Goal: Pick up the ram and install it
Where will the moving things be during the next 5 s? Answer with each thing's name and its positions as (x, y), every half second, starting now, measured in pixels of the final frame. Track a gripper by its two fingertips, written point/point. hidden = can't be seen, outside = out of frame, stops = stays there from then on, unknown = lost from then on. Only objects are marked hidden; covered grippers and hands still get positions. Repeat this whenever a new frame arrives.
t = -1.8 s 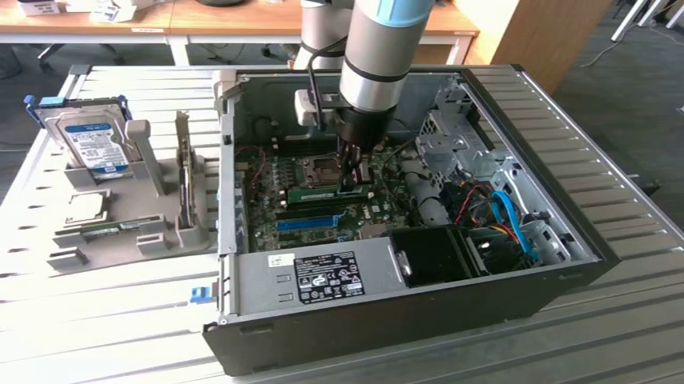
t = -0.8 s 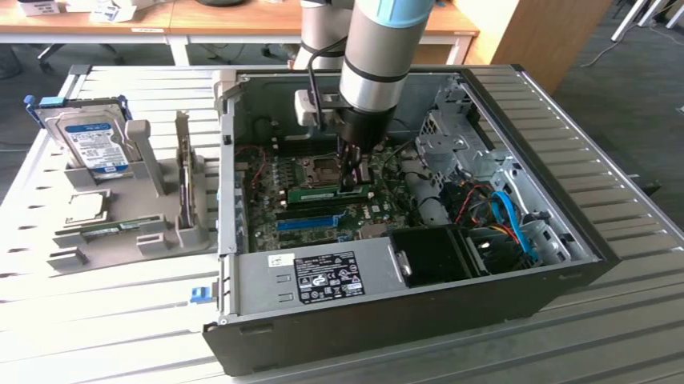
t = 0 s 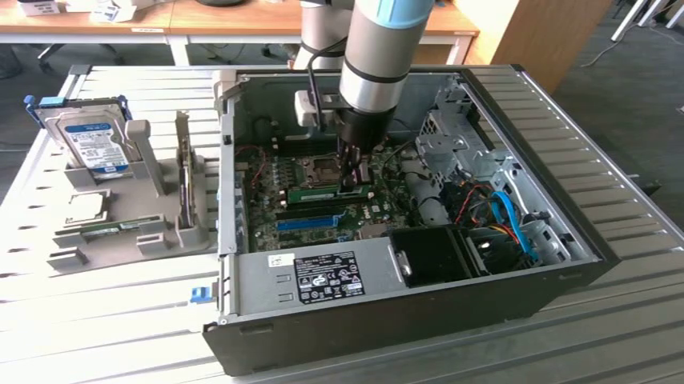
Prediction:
black robot gripper: (345, 192)/(344, 188) (345, 192)/(344, 188) (345, 193)/(344, 188) (345, 193)/(344, 189) (345, 193)/(344, 189) (345, 192)/(344, 187) (345, 191)/(344, 186) (345, 189)/(344, 185) (346, 186)/(344, 182) (346, 178)/(345, 174) (347, 171)/(346, 167)

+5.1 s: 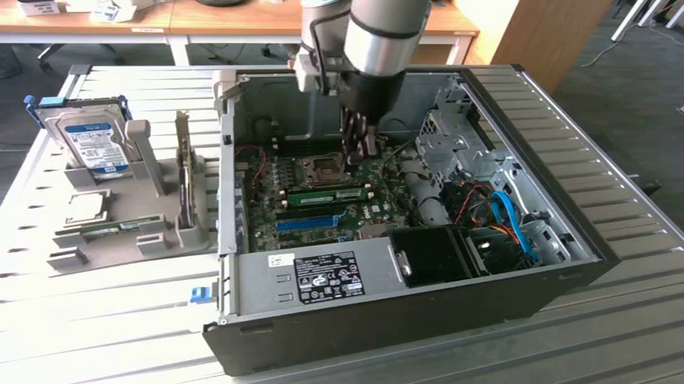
black robot gripper: (347, 170)/(346, 165) (348, 160)/(347, 156) (348, 150)/(347, 146) (349, 145)/(348, 141) stops

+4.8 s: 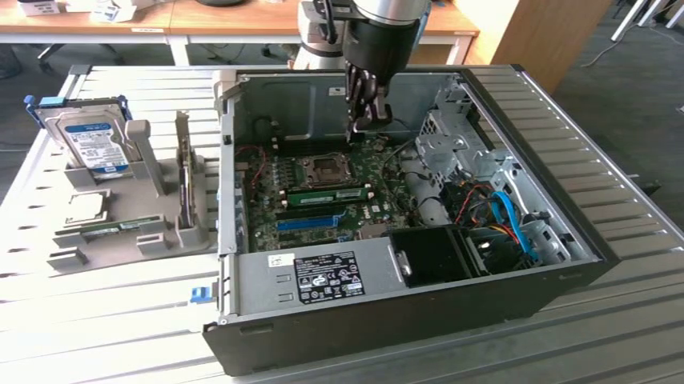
black robot gripper: (351, 142)/(349, 138) (356, 142)/(355, 138) (366, 141)/(365, 137) (370, 141)/(369, 137) (370, 142)/(369, 138) (368, 147)/(367, 142) (367, 150)/(366, 146) (367, 155)/(366, 150) (366, 159)/(365, 155) (365, 164)/(364, 160) (364, 168)/(363, 164)

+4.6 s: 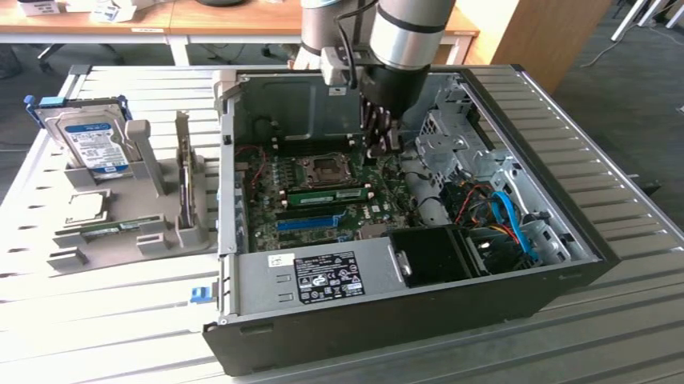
black robot gripper: (364, 165)/(363, 161) (364, 169)/(363, 165) (363, 173)/(362, 169) (362, 177)/(361, 173) (362, 181)/(360, 177) (361, 183)/(360, 179) stops

